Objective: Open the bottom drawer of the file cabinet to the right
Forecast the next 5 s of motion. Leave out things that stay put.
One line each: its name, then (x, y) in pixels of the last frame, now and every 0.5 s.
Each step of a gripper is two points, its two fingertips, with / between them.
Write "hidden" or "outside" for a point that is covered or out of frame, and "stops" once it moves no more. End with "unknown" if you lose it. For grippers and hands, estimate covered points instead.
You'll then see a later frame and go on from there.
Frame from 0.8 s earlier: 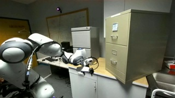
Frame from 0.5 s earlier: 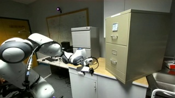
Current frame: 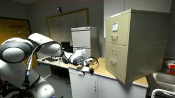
beige metal file drawer: (116, 58) (116, 58) (116, 58) (116, 58) (116, 58) (116, 58) (116, 59) (115, 59) (114, 59) (113, 60) (112, 60)
gripper: (92, 76)/(85, 75) (93, 74)/(87, 72) (100, 68)/(95, 64) (110, 62)/(106, 56) (117, 67)/(115, 60) (116, 67)/(114, 63) (116, 65)/(115, 64) (115, 64)/(115, 64) (113, 64)/(113, 64) (110, 65)/(110, 65) (106, 66)/(106, 66)

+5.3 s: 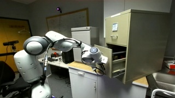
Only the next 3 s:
beige metal file drawer: (110, 61) (108, 62) (106, 63) stops
gripper: (103, 67)/(103, 67) (98, 68)/(98, 68) (93, 70)/(93, 70) (94, 72)/(92, 69) (94, 75)/(92, 68) (94, 74)/(91, 67) (96, 72)/(93, 65)

